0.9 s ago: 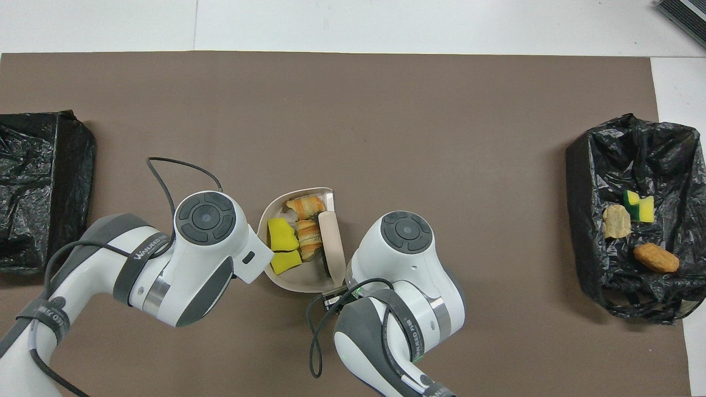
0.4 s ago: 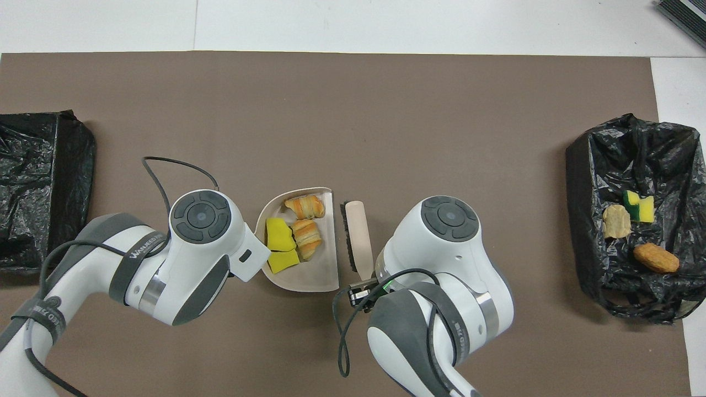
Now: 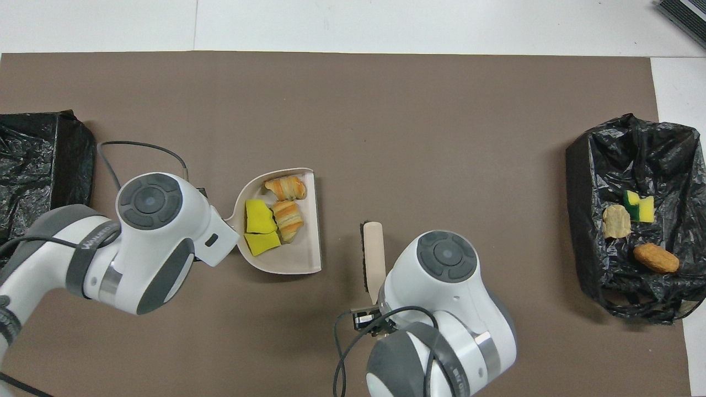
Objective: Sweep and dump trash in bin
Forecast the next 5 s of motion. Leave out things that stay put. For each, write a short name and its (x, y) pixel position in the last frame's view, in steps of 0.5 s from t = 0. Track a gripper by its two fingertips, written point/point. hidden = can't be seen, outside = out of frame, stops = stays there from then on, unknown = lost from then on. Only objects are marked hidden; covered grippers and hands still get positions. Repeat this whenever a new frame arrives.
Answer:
beige dustpan: (274, 223) (203, 187) (65, 154) (24, 171) (0, 182) hidden hidden hidden (75, 148) (184, 140) (260, 130)
beige hand brush: (377, 285) (345, 331) stops
small croissant piece: (286, 187) (219, 148) (83, 115) hidden hidden hidden (35, 171) (35, 172) (35, 172) hidden (35, 172)
large croissant piece: (288, 218) (221, 185) (92, 156) hidden hidden hidden (18, 210) stops
large yellow sponge piece: (259, 216) (190, 181) (55, 157) hidden hidden hidden (0, 197) hidden hidden hidden hidden
small yellow sponge piece: (263, 243) (194, 211) (67, 189) hidden hidden hidden (3, 254) stops
robot's left gripper: (207, 233)/(206, 219) (125, 199)/(123, 183) outside outside outside outside outside outside outside (146, 187)/(135, 177) (252, 182)/(238, 179)
robot's right gripper: (387, 328)/(375, 330) (355, 376)/(342, 378) (357, 377)/(345, 378) (367, 357)/(336, 360) (421, 296)/(375, 302) (449, 268)/(401, 274) (527, 211)/(479, 219) (629, 191)/(578, 190) (688, 201)/(628, 200) (689, 204)/(628, 202) (692, 188)/(631, 186)

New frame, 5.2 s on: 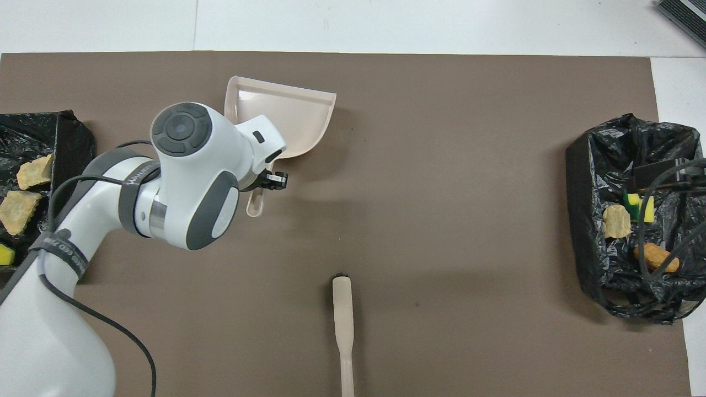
beige dustpan: (277, 126) (306, 129) (316, 145) stops
robot's left gripper: (272, 183)/(258, 181) (304, 184)/(290, 183) (318, 195)/(305, 194) (332, 191)/(298, 191) (275, 169)/(232, 172) (197, 202)/(151, 200) (139, 218)/(87, 212) (79, 192)/(17, 186) (60, 167)/outside (55, 175)/outside (37, 192)/outside

